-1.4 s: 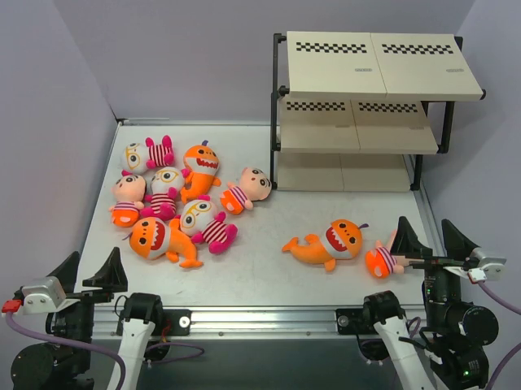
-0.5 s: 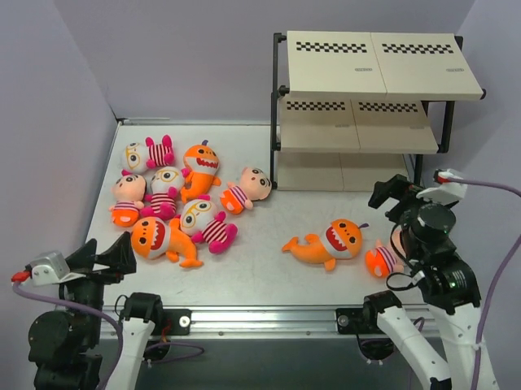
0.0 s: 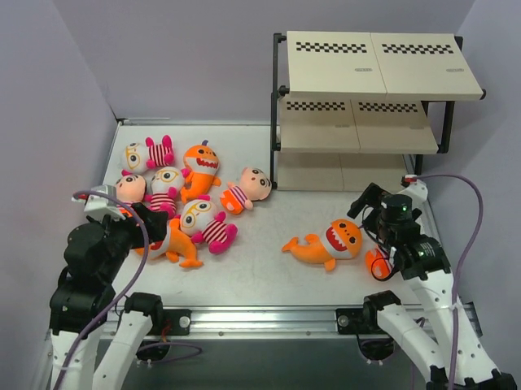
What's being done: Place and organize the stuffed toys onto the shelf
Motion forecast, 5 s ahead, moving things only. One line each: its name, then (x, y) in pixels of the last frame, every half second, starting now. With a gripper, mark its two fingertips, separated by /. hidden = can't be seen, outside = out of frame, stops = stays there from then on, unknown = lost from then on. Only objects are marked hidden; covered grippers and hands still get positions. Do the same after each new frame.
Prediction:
orange shark plush: (328, 245) (319, 241) (310, 238) (303, 235) (301, 232) (299, 230) (300, 229) (307, 223) (325, 203) (355, 179) (358, 176)
robot's left gripper: (138, 216)/(166, 211) (155, 216)/(181, 213) (162, 221)/(187, 218) (164, 219)/(189, 217) (164, 219)/(189, 217) (163, 219)/(188, 217) (163, 219)/(188, 217) (162, 219)/(187, 217) (161, 218)/(187, 217) (162, 218)/(188, 219) (164, 219)/(190, 221)
robot's right gripper: (352, 204)/(382, 220) (337, 226)/(363, 244) (323, 231)/(339, 238) (306, 217)/(316, 216) (296, 209)/(324, 210) (283, 237)/(306, 246) (282, 241)/(302, 251) (292, 241)/(297, 244) (314, 220)/(318, 221) (349, 198)/(353, 199) (356, 189)/(362, 190)

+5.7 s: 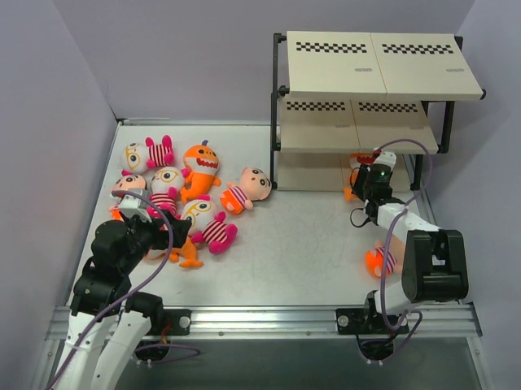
orange shark plush: (361, 172) (361, 177) (361, 177) (362, 177) (364, 177) (376, 171) (395, 160) (387, 163) (394, 161) (397, 158) (399, 157)
robot's right gripper: (360, 184)/(372, 187) (357, 176)/(380, 184) (363, 191)/(381, 204) (358, 194)/(373, 206) (357, 196)/(367, 205) (375, 193)/(376, 195) (392, 178)/(394, 179) (386, 184)/(389, 186) (396, 181)/(398, 183) (398, 176)/(401, 179) (399, 174)/(406, 180)

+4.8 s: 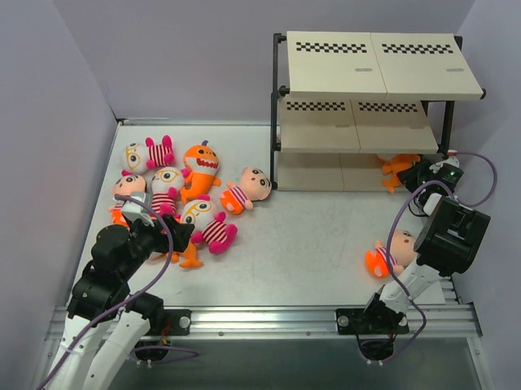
robot's right gripper: (399, 174)/(405, 179) (397, 177)/(404, 184) (394, 179)/(399, 185) (391, 178)/(395, 184) (389, 179)/(391, 183) (390, 178)/(391, 180) (390, 184)/(391, 186) (391, 181)/(393, 183) (391, 178)/(394, 182) (390, 177)/(399, 190) (393, 175)/(408, 194)

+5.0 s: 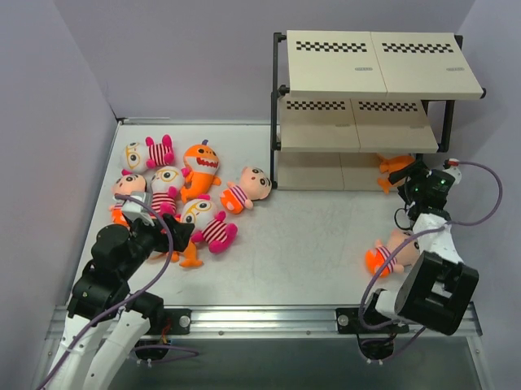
orange shark plush: (164, 242) (164, 242) (164, 242) (164, 242) (164, 242) (165, 238) (166, 225) (190, 217) (213, 218) (221, 209) (221, 204)
robot's left gripper: (168, 221)/(193, 224) (155, 226)/(183, 221) (132, 240)/(154, 222) (138, 252)/(154, 231) (139, 256)/(155, 234) (147, 243)/(151, 237) (147, 222)/(148, 221) (176, 208)/(177, 207) (204, 208)/(205, 207) (209, 199)/(210, 198) (207, 195)/(207, 194)
robot's right gripper: (393, 175)/(408, 193) (374, 182)/(395, 200) (340, 195)/(367, 205) (320, 209)/(347, 210) (312, 213)/(338, 211) (307, 216)/(333, 213) (290, 230)/(313, 222) (249, 241)/(270, 225) (226, 233)/(245, 221) (224, 231)/(242, 222) (232, 223)/(248, 218)

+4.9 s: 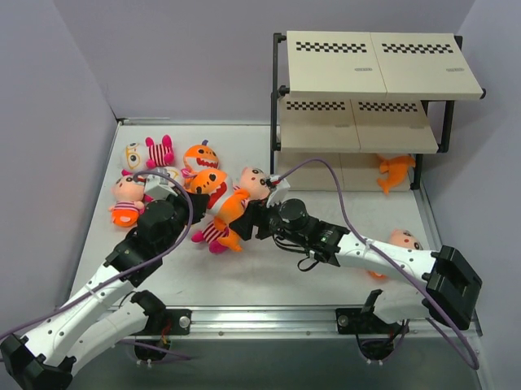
orange shark plush: (221, 204) (225, 201) (234, 199) (265, 199) (316, 186) (340, 180) (349, 172) (354, 160) stops
robot's left gripper: (206, 195)/(207, 195) (212, 192)/(213, 192) (215, 194)/(221, 192) (192, 187)/(211, 181) (149, 195)/(180, 190) (143, 206)/(175, 204) (138, 208)/(171, 206) stops
robot's right gripper: (231, 224)/(247, 219) (234, 220)/(246, 218) (249, 215)/(251, 215) (275, 214)/(277, 214) (319, 198)/(321, 199) (343, 192)/(345, 193) (351, 188)/(352, 189) (357, 172)/(358, 174) (353, 176)/(354, 178) (351, 173)/(356, 181) (356, 173)/(366, 185)

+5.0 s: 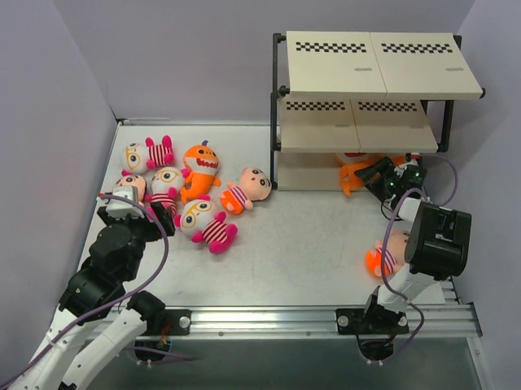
orange shark plush: (395, 158) (398, 164) (401, 170) (402, 161) (402, 156) stops
orange shark plush: (355, 162) (358, 167) (361, 171) (361, 165) stops
beige three-tier shelf: (369, 111) (374, 113) (379, 116) (379, 112) stops
robot's right gripper: (357, 172)/(367, 185) (364, 185)/(374, 197) (369, 189)/(381, 201) (361, 185)/(373, 194) (357, 181)/(370, 190) (356, 180)/(370, 191) (356, 178)/(371, 191) (357, 181)/(373, 195) (371, 165)/(385, 178) (371, 163)/(387, 174) (344, 163)/(372, 168)

